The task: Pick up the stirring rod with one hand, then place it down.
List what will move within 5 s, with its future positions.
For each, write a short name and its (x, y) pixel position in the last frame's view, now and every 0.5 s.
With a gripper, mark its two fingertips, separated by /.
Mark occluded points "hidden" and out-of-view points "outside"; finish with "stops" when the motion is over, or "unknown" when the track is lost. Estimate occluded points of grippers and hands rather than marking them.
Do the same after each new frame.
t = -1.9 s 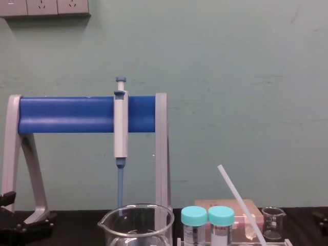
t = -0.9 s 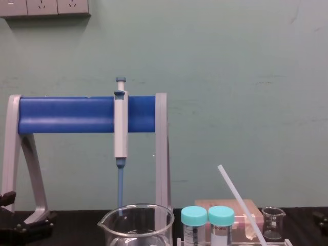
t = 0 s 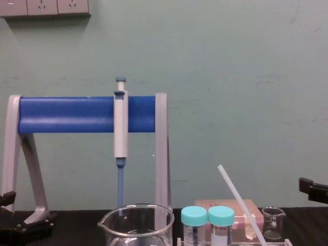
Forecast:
white translucent stirring rod: (255, 228) (255, 228) (255, 228) (255, 228) (255, 228) (255, 228) (255, 228) (255, 228) (256, 227) (259, 227) (262, 226)
right gripper: (302, 184)/(327, 169) (283, 192)/(313, 174) (263, 199)/(289, 178) (239, 194)/(264, 172) (222, 193)/(246, 172) (216, 191)/(240, 170) (215, 192)/(239, 171) (217, 193)/(240, 173) (219, 190)/(237, 175) (225, 186)/(233, 179) (229, 183)/(232, 180)

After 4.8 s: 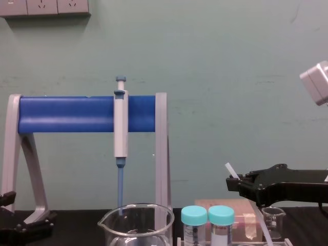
white translucent stirring rod: (262, 227) (262, 225) (263, 223) (260, 220) (262, 214) (274, 189) (286, 165) (296, 146) (299, 148) stops
right gripper: (229, 184)/(232, 181) (229, 182)/(232, 179) (229, 181)/(233, 178) (228, 177)/(231, 175) (234, 169)/(237, 167) (248, 144)/(252, 142) (262, 119)/(266, 117) (274, 99)/(278, 97) (277, 102)/(281, 100) stops

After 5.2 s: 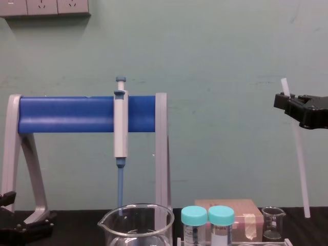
white translucent stirring rod: (299, 148) (299, 147) (299, 145) (299, 145) (300, 146) (300, 146) (300, 145) (299, 145) (290, 148) (273, 159) (265, 173)
right gripper: (277, 101)/(280, 99) (277, 99)/(280, 97) (277, 98)/(281, 96) (277, 98)/(280, 96) (277, 98)/(281, 96) (278, 99)/(281, 97) (277, 98)/(281, 96) (277, 97)/(280, 95) (267, 99)/(271, 97) (250, 110)/(253, 108) (241, 123)/(245, 121)

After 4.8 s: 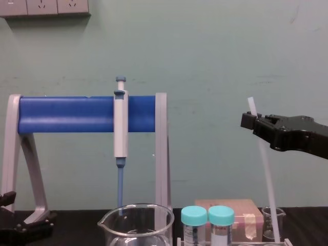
white translucent stirring rod: (268, 170) (262, 177) (263, 187) (262, 201) (262, 205) (262, 206) (264, 208) (268, 219) (267, 221) (266, 222) (260, 225)
right gripper: (243, 120)/(247, 118) (238, 127)/(242, 125) (239, 138)/(242, 136) (237, 152)/(240, 150) (236, 156)/(240, 154) (237, 157)/(240, 155) (239, 159)/(242, 157) (242, 170)/(245, 168) (240, 173)/(245, 170) (238, 175)/(245, 172) (233, 177)/(248, 170)

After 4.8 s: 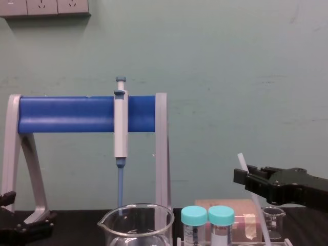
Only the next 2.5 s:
white translucent stirring rod: (263, 223) (255, 228) stops
right gripper: (236, 176)/(246, 171) (229, 178)/(250, 169) (227, 180)/(254, 168) (256, 188)/(285, 175) (286, 196)/(316, 182) (298, 198)/(327, 184)

